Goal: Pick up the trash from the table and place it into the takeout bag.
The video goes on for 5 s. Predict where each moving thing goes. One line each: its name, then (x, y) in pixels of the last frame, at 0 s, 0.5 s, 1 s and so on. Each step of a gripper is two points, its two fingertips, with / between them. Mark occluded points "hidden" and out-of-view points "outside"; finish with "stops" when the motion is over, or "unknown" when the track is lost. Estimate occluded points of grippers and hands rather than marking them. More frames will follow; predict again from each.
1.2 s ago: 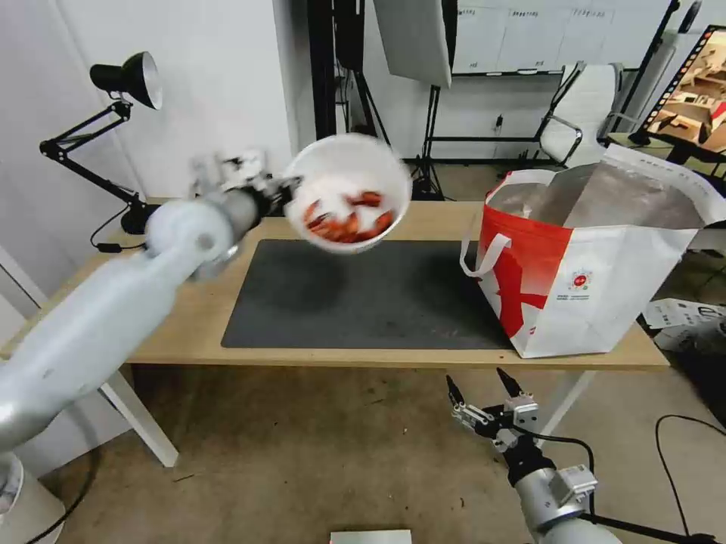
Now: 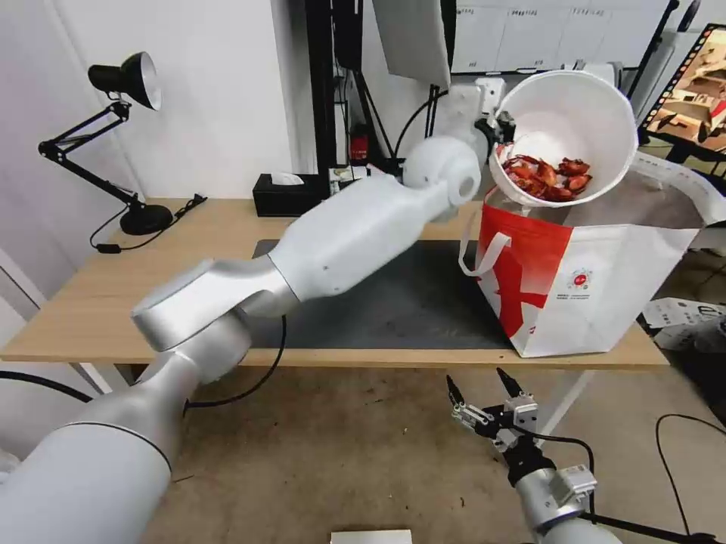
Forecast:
white bowl with crayfish shells: (563, 138) (571, 186) (556, 232) (553, 237) (549, 241) stops
robot's left gripper: (502, 111)/(502, 111) (522, 147)/(523, 147) (526, 178)/(536, 180) (510, 183)/(549, 196) (462, 152)/(516, 166) (364, 191)/(415, 201) (266, 239)/(319, 246) (179, 294)/(243, 297) (158, 325)/(227, 324) (172, 339)/(239, 338) (173, 338)/(239, 338)

